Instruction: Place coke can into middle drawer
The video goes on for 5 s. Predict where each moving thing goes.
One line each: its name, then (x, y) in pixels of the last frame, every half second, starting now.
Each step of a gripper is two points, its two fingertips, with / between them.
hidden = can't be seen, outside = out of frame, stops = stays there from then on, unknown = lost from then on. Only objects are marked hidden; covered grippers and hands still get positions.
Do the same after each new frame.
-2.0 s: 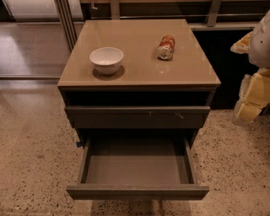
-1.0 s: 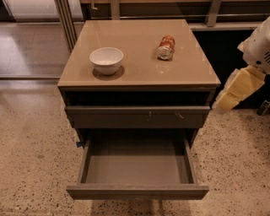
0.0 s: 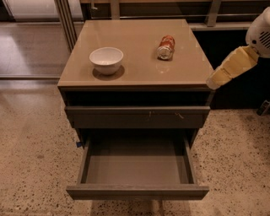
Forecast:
robot gripper: (210, 85)/(238, 53) (195, 78)/(223, 52) (171, 60)/(197, 42) (166, 59)/(191, 42) (146, 51)/(170, 36) (127, 44)/(150, 31) (132, 44)/(154, 31) (137, 40)/(158, 28) (142, 37)/(162, 26) (143, 43)/(163, 31) (146, 46)/(163, 35)

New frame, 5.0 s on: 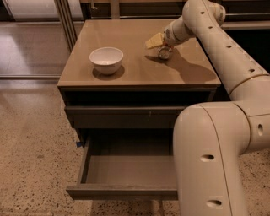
red coke can: (166, 47) (164, 47) (161, 46) (159, 47) (159, 51) (157, 55) (152, 57) (151, 59) (154, 65) (159, 73) (165, 81)
robot gripper: (146, 46)/(163, 35) (152, 46)/(162, 39) (152, 45)/(160, 40) (151, 46)/(159, 41) (151, 51)/(158, 45) (151, 55)/(157, 49) (148, 57)/(154, 51) (146, 58)/(152, 52) (149, 65)/(154, 58) (155, 74)/(159, 67) (160, 84)/(164, 76)

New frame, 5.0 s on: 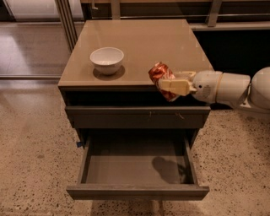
red coke can: (165, 81) (162, 104) (161, 108) (160, 115) (160, 127) (161, 137) (162, 146) (159, 149) (156, 152) (155, 154) (155, 156)
robot gripper: (160, 84)/(164, 76) (157, 105)/(161, 98) (155, 109)/(159, 102) (154, 116)/(159, 109) (154, 127)/(159, 120) (154, 137)/(159, 130) (157, 145)/(161, 140) (154, 148)/(158, 144) (151, 149)/(155, 146) (150, 151)/(155, 148) (150, 153)/(155, 150)

